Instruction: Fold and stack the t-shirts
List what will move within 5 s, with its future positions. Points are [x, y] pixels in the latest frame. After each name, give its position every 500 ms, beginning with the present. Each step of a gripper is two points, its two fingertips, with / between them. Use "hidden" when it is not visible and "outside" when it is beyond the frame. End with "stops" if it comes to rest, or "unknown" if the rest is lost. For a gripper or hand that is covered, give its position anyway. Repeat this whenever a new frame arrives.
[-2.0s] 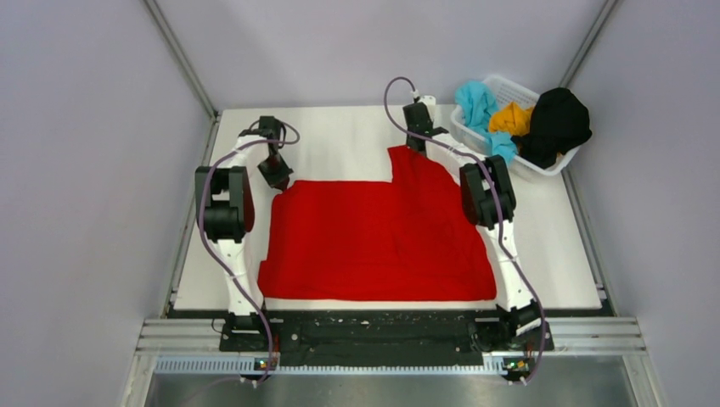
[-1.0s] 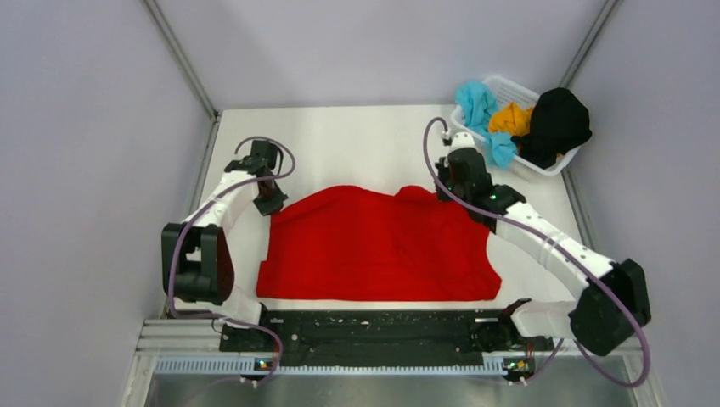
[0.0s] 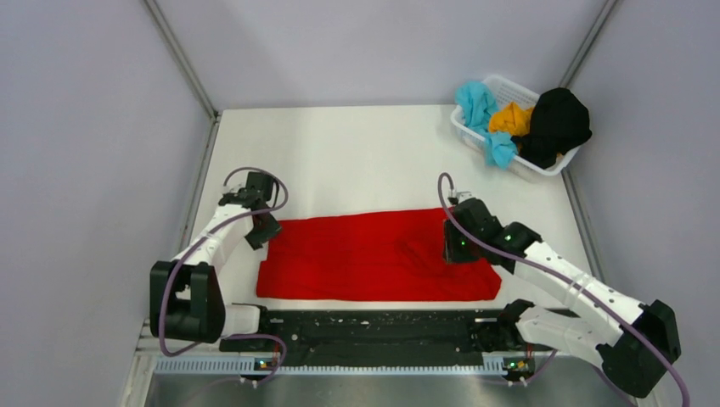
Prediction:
red t-shirt: [379, 256] [379, 256] [379, 252] [376, 230] [374, 207] stops
robot's left gripper: [260, 245]/[272, 237] [264, 237]/[290, 218] [298, 246]/[325, 231] [313, 251]/[340, 236] [360, 248]/[387, 235] [388, 249]/[416, 237] [373, 242]/[403, 233] [320, 270]/[351, 262] [337, 278]/[346, 276] [337, 282]/[344, 280] [341, 284]/[341, 284]
robot's right gripper: [444, 255]/[452, 254] [428, 257]/[459, 255] [430, 236]/[457, 247] [415, 159]/[436, 172] [384, 120]/[401, 130] [346, 126]/[363, 133] [348, 124]/[368, 128] [396, 166]/[423, 167] [412, 261]/[435, 264] [404, 287]/[423, 291] [414, 294]/[414, 294]

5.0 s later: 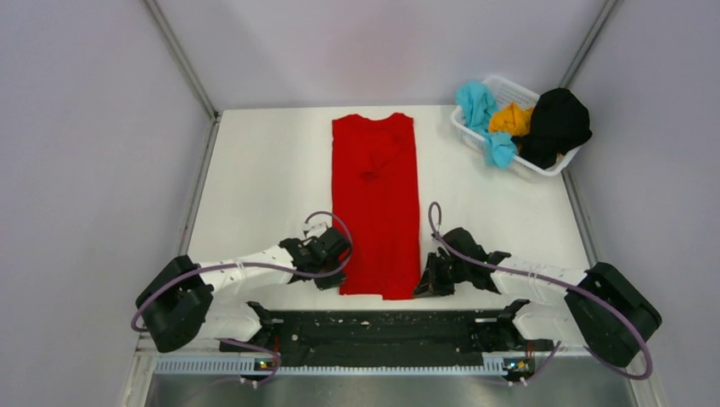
red t-shirt: [376, 206] [374, 198] [372, 191] [371, 184] [371, 182] [371, 180] [371, 180] [371, 180] [371, 180] [372, 184] [374, 195]
robot's left gripper: [341, 284]/[341, 284] [332, 298]/[332, 298] [341, 249]/[341, 249] [341, 193]/[341, 193] [333, 187]/[343, 181] [310, 166]/[334, 150] [310, 242]/[333, 227] [327, 236]/[335, 230] stops
robot's right gripper: [415, 294]/[415, 294] [421, 302]/[421, 302] [393, 248]/[393, 248] [395, 196]/[395, 196] [396, 179]/[399, 181] [394, 162]/[415, 173] [399, 220]/[422, 228] [401, 223]/[417, 229] [405, 227]/[415, 232] [409, 233]/[414, 235] [415, 235]/[415, 235]

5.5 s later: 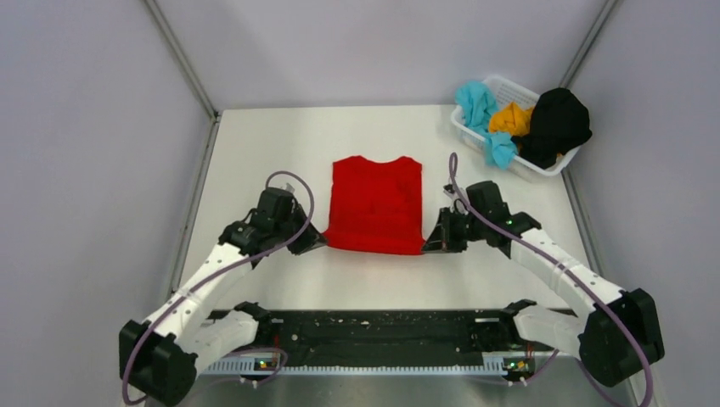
red t-shirt: [376, 206] [375, 201] [375, 194] [375, 189] [376, 189] [371, 187] [349, 178] [326, 169] [286, 153] [276, 150] [265, 147]
robot's left gripper: [326, 240]/[326, 240] [327, 203]/[327, 203] [326, 167]/[326, 167] [332, 158]/[332, 158] [322, 162]/[346, 149] [326, 196]/[345, 187] [348, 192]/[348, 192] [306, 178]/[306, 178] [243, 157]/[243, 157] [227, 144]/[231, 143] [201, 134]/[230, 127]
robot's right gripper: [423, 250]/[423, 250] [428, 208]/[428, 208] [424, 172]/[424, 172] [422, 164]/[422, 164] [416, 142]/[436, 154] [425, 168]/[447, 179] [435, 173]/[459, 183] [439, 177]/[465, 187] [457, 172]/[485, 185] [462, 180]/[490, 195] [467, 177]/[496, 192]

